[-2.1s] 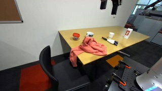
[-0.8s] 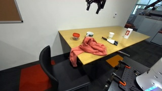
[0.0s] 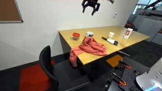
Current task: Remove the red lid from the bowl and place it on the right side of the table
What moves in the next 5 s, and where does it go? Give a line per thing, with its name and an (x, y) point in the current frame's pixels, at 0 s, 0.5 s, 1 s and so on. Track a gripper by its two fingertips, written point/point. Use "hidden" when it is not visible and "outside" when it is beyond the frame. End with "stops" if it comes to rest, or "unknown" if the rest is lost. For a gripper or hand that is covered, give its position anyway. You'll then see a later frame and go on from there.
gripper: (92, 15)/(83, 12) (89, 22)/(82, 20) (89, 26)/(83, 25) (89, 26)/(82, 24) (88, 29)/(82, 27) (86, 33)/(80, 31) (85, 34)/(79, 32) (85, 35)/(79, 34) (84, 36)/(79, 35) (84, 36)/(78, 35) (83, 36)/(79, 35)

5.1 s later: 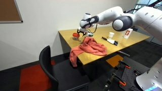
red plastic lid: (76, 35) (76, 35) (77, 35) (77, 34) (77, 32) (78, 31) (80, 32) (82, 32) (85, 33) (92, 33) (102, 35)
gripper: (83, 36)/(79, 35) (82, 36)/(79, 35) (80, 36)/(80, 36) (80, 35)/(80, 35) (80, 33)/(79, 33) (82, 33)/(81, 32) (83, 32)/(83, 32) (86, 33)/(85, 33) (88, 34)/(88, 34) (95, 34)/(95, 33) (106, 36)/(106, 36)

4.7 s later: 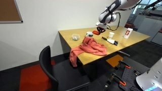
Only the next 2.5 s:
red plastic lid: (96, 33) (105, 36) (105, 37) (104, 39) (103, 40) (102, 41)
gripper: (100, 34)/(99, 34) (110, 38)/(109, 37) (109, 39)/(108, 38) (106, 39)/(106, 39) (106, 39)/(105, 39) (106, 38)/(103, 36)

